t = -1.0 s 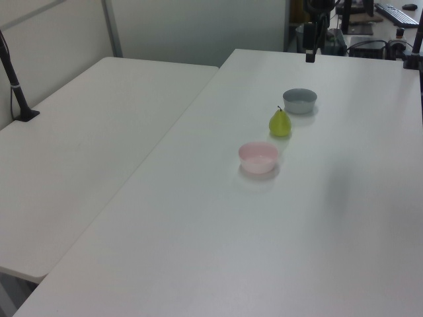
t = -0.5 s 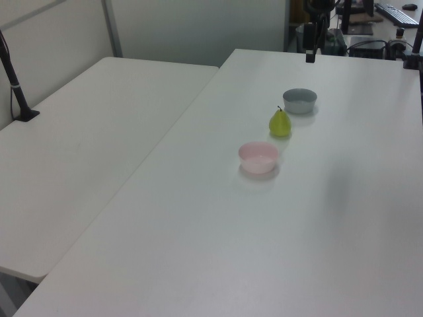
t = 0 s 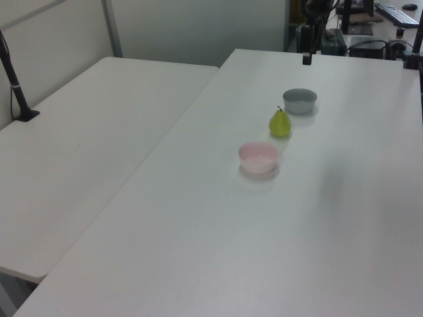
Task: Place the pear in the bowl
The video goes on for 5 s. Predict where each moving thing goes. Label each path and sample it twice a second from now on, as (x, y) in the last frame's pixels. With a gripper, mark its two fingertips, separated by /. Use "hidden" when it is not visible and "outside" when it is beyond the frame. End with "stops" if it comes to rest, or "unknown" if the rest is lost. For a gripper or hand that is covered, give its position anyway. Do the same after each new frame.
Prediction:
green pear: (280, 124) (280, 124) (280, 124) (280, 124) (280, 124) (280, 122) (282, 110) (282, 85) (274, 92) (265, 117) (259, 139)
gripper: (316, 51)/(307, 64) (300, 62)/(293, 75) (288, 92)/(282, 106) (284, 111)/(278, 126) (283, 115)/(277, 131) (282, 117)/(277, 130) (286, 104)/(280, 117) (288, 74)/(281, 86) (277, 85)/(269, 98) (270, 111)/(263, 126) (259, 136)/(252, 151)

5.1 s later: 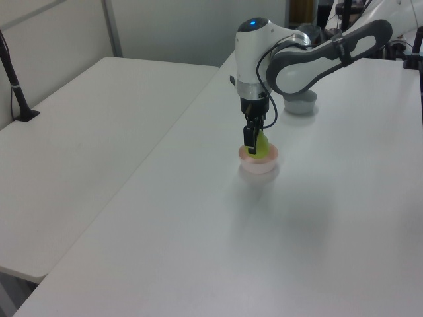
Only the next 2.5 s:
green pear: (257, 144) (258, 150) (262, 152) stops
gripper: (259, 137)/(252, 152) (259, 143)/(252, 158) (259, 141)/(251, 159) (260, 120)/(251, 138) (291, 70)/(279, 85) (306, 51)/(293, 63)

